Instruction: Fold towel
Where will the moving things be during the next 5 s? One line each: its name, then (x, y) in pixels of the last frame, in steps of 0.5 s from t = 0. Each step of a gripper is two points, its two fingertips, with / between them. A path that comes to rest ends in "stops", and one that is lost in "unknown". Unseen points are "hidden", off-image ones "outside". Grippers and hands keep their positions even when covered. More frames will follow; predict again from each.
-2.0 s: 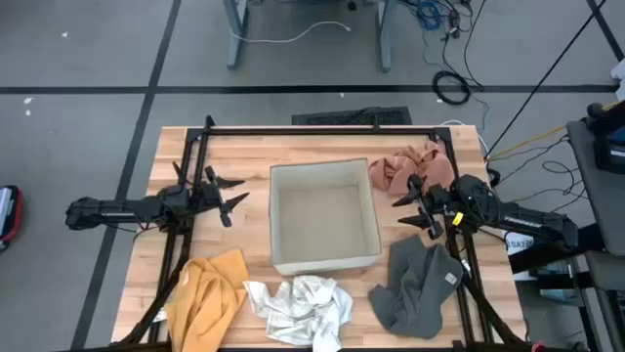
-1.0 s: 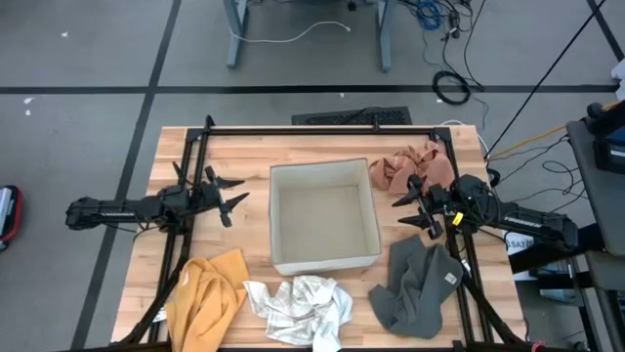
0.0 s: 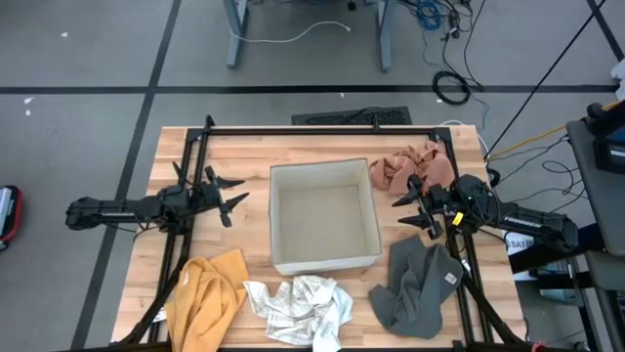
robot's left gripper: (247, 183)/(250, 195) (247, 183)/(250, 195) (247, 183)/(250, 195) (247, 183)/(250, 195) (246, 183)/(250, 194) (223, 167)/(225, 179) (174, 150)/(172, 167) (265, 162)/(266, 178) (261, 192)/(263, 205) (277, 191)/(280, 203) (264, 152)/(268, 165)

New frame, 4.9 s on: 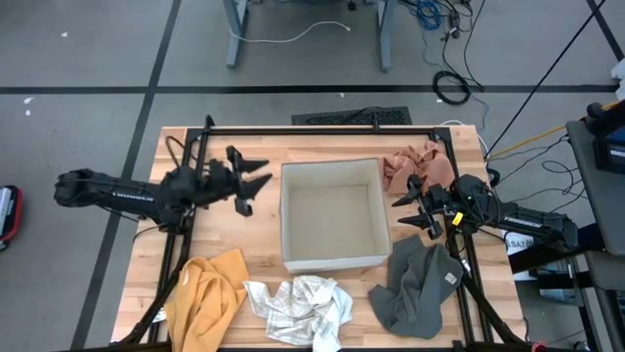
orange towel: (206, 300) (206, 300) (206, 300) (206, 300) (206, 300) (206, 300) (206, 300) (206, 300) (209, 299) (213, 296) (220, 289)
robot's left gripper: (269, 160)/(272, 173) (255, 138)/(259, 151) (276, 161)/(279, 173) (282, 202)/(279, 214) (272, 246)/(266, 258) (249, 255)/(250, 265) (234, 251)/(237, 261) (228, 255)/(232, 264) (237, 247)/(241, 257) (246, 246)/(247, 250) (258, 248)/(258, 248)

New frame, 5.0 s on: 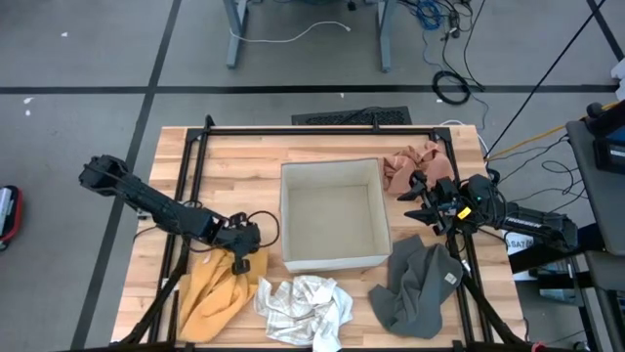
beige fabric bin: (335, 214) (335, 214) (335, 214) (335, 214) (335, 214) (334, 211) (333, 203) (330, 195) (328, 196) stops
orange towel: (220, 289) (236, 274) (238, 272) (239, 271) (240, 269) stops
robot's left gripper: (258, 248)/(258, 248) (265, 233)/(265, 233) (257, 232)/(257, 232) (255, 228)/(256, 233) (281, 221)/(283, 230) (284, 206)/(285, 214) (284, 184)/(287, 192) (278, 168)/(282, 176) (275, 193)/(276, 202) (295, 252)/(293, 262) (297, 241)/(296, 251)
robot's right gripper: (403, 213)/(397, 199) (403, 213)/(397, 200) (402, 222)/(394, 210) (402, 234)/(394, 224) (398, 230)/(391, 219) (385, 218)/(382, 206) (375, 201)/(377, 189) (375, 191)/(378, 179) (396, 213)/(388, 198) (393, 268)/(380, 255) (383, 273)/(372, 259)

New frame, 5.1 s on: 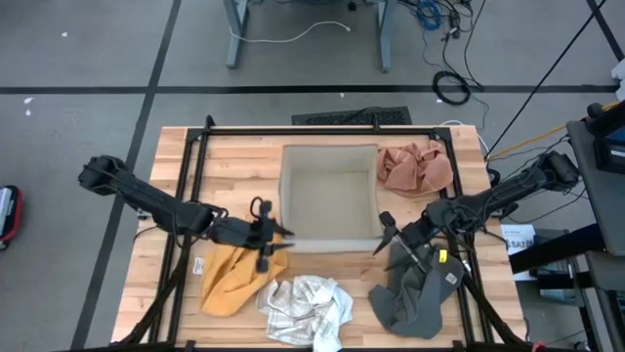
beige fabric bin: (329, 198) (328, 182) stops
white plaid towel: (307, 311) (307, 311) (307, 311) (307, 311) (307, 311) (309, 313) (309, 313) (310, 315) (310, 309) (307, 278) (304, 280)
robot's left gripper: (296, 232)/(296, 241) (299, 212)/(300, 222) (302, 241)/(300, 253) (306, 286)/(304, 296) (312, 292)/(311, 302) (317, 296)/(317, 305) (322, 288)/(323, 296) (331, 309)/(331, 310) (320, 282)/(320, 282) (310, 262)/(310, 262) (300, 279)/(300, 279)
robot's right gripper: (380, 268)/(370, 254) (368, 245)/(363, 230) (389, 268)/(378, 253) (370, 304)/(359, 291) (340, 296)/(332, 282) (333, 291)/(327, 277) (333, 290)/(327, 276) (334, 288)/(328, 274) (346, 300)/(337, 286) (350, 286)/(342, 270) (346, 273)/(341, 257)

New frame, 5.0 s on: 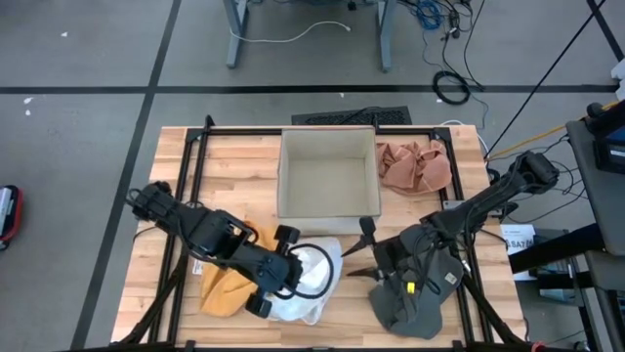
white plaid towel: (304, 280) (306, 280) (305, 280) (305, 281) (319, 285) (324, 286) (324, 286) (326, 283) (329, 278) (334, 270) (357, 236)
robot's left gripper: (300, 279)/(300, 279) (305, 284)/(305, 284) (305, 283)/(305, 283) (302, 270)/(301, 273) (303, 280)/(300, 290) (305, 323)/(301, 332) (303, 325)/(299, 335) (303, 320)/(299, 330) (308, 310)/(308, 310) (303, 237)/(303, 237) (278, 178)/(278, 179)
robot's right gripper: (346, 273)/(341, 257) (333, 260)/(330, 244) (332, 261)/(330, 254) (341, 246)/(341, 246) (373, 251)/(373, 251) (380, 253)/(380, 253) (379, 253)/(379, 253) (380, 254)/(380, 254) (382, 258)/(382, 258) (404, 227)/(404, 227) (448, 186)/(448, 185)

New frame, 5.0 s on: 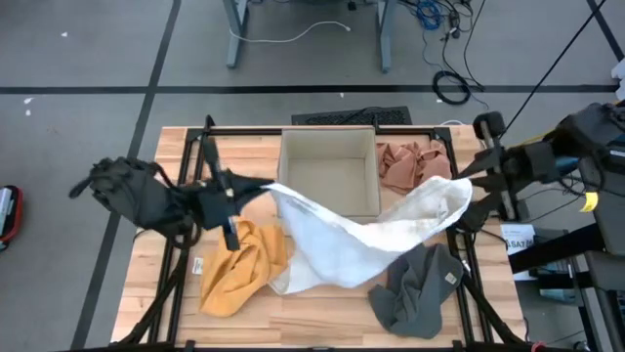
white plaid towel: (357, 236) (353, 236) (350, 268) (342, 285) (338, 294) (336, 298) (336, 298) (337, 297) (339, 289) (342, 281) (345, 275)
robot's left gripper: (278, 178)/(278, 179) (280, 189)/(280, 189) (268, 253)/(268, 253) (280, 288)/(280, 288) (291, 316)/(287, 327) (302, 276)/(300, 288) (311, 278)/(309, 290) (315, 277)/(313, 289) (316, 273)/(315, 279) (317, 272)/(317, 272) (318, 221)/(318, 221)
robot's right gripper: (448, 186)/(448, 185) (442, 199)/(442, 199) (431, 253)/(431, 253) (414, 287)/(414, 287) (417, 317)/(409, 307) (391, 294)/(385, 281) (368, 281)/(364, 269) (354, 271)/(351, 258) (353, 273)/(351, 268) (357, 269)/(357, 269) (380, 219)/(380, 219)

